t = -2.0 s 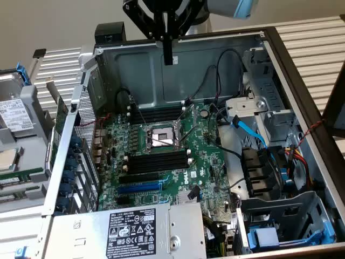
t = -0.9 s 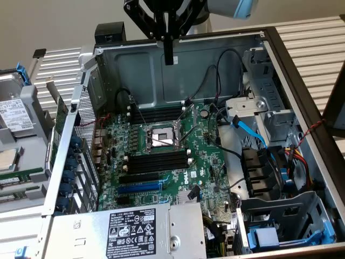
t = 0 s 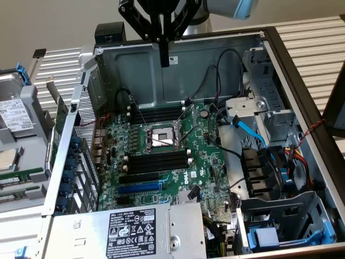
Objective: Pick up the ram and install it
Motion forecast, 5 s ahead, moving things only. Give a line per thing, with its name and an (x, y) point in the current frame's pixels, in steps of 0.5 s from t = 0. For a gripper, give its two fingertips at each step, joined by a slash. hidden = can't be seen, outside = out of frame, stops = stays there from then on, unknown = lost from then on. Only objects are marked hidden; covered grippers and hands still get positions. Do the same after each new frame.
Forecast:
black two-finger gripper: (163, 67)/(167, 66) (161, 70)/(165, 69) (156, 72)/(160, 72) (149, 75)/(153, 74) (139, 80)/(143, 79) (128, 84)/(132, 83) (118, 89)/(122, 88) (108, 93)/(112, 92) (96, 98)/(100, 97) (82, 102)/(86, 101) (68, 105)/(73, 104)

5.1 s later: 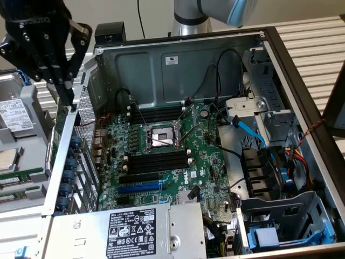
black two-finger gripper: (66, 105)/(70, 104) (54, 103)/(59, 102) (43, 103)/(48, 102) (31, 104)/(36, 103) (19, 106)/(24, 105) (6, 107)/(12, 106) outside outside outside outside outside

